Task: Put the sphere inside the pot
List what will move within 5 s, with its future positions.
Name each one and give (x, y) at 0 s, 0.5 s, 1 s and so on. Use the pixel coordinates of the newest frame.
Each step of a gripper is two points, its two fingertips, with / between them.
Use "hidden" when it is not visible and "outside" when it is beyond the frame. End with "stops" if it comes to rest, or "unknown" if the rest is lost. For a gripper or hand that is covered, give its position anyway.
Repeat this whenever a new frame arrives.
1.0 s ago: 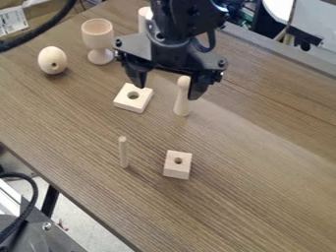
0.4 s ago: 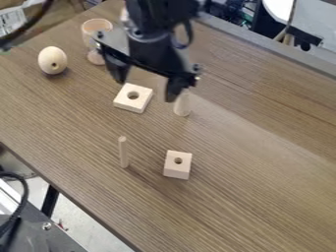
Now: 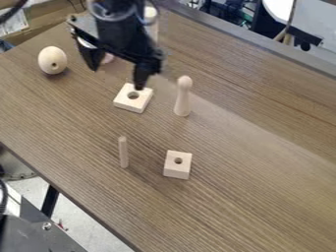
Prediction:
wooden sphere: (52, 60) (52, 60) (52, 60) (52, 60) (52, 60) (51, 58) (52, 52) (62, 27) (74, 5) (86, 2) (89, 8)
black robot gripper: (94, 71)/(139, 90) (73, 58)/(111, 75) (54, 46)/(89, 61) (34, 43)/(69, 54) (30, 50)/(65, 61) (31, 54)/(62, 64) (35, 51)/(63, 61) (45, 25)/(74, 37) (58, 2)/(87, 15) (70, 0)/(98, 12) (72, 3)/(99, 18)

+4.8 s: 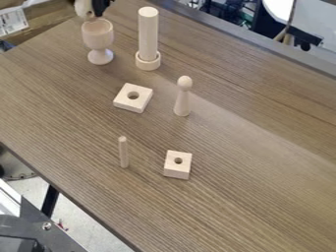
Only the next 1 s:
wooden sphere: (88, 6) (89, 10) (90, 13)
black robot gripper: (72, 1)/(99, 17) (72, 5)/(99, 20) (73, 10)/(100, 23)

